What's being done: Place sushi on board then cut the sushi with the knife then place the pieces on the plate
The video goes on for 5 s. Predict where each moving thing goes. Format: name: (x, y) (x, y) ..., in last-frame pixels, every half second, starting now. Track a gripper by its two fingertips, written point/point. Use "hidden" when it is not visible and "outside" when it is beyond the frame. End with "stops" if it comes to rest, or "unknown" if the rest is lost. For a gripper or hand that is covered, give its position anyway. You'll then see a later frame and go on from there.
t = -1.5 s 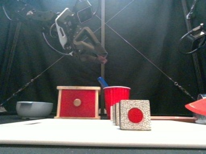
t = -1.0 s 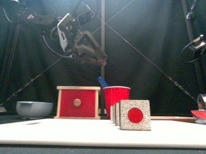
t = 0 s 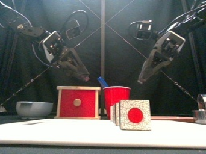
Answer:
sushi piece with green dot: (119, 113) (119, 113) (119, 113) (130, 111) (144, 109) (147, 112) stops
sushi piece with red dot: (123, 114) (123, 114) (123, 114) (123, 114) (123, 114) (123, 114) (123, 114) (123, 114) (122, 114) hidden (157, 98)
robot's left gripper: (81, 80)/(79, 75) (77, 83)/(75, 79) (74, 85)/(71, 81) (73, 85)/(70, 82) (74, 85)/(71, 82) (74, 86)/(71, 82) (74, 85)/(71, 82) (73, 86)/(70, 82) (72, 87)/(69, 83) (71, 88)/(68, 84) (71, 88)/(68, 84)
robot's right gripper: (143, 75)/(139, 81) (122, 95)/(120, 97) (116, 104)/(116, 105) (126, 99)/(125, 100) (144, 100)/(145, 101) (141, 108)/(144, 109) (131, 85)/(129, 90) (126, 93)/(124, 97) (124, 106)/(121, 108) (133, 100)/(132, 102) (157, 98)/(158, 99)

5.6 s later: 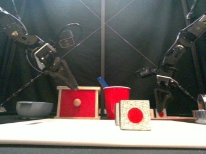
sushi piece with green dot: (127, 114) (127, 114) (127, 114) (128, 112) (132, 102) (144, 104) (158, 108) (172, 113) (175, 113) stops
robot's right gripper: (155, 111)/(158, 111) (142, 89)/(140, 92) (133, 80)/(125, 87) (125, 96)/(119, 100) (126, 102)/(122, 104) (153, 92)/(153, 94) (167, 106)/(169, 106) (159, 103)/(161, 105) (151, 71)/(142, 80) (141, 78)/(130, 89) (132, 103)/(124, 107)

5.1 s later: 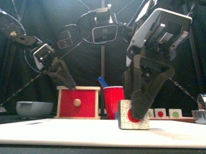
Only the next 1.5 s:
sushi piece with red dot: (134, 114) (147, 84) (164, 105) (167, 113)
robot's right gripper: (132, 104)/(124, 107) (145, 83)/(143, 86) (159, 105)/(161, 105) (162, 112)/(166, 111)

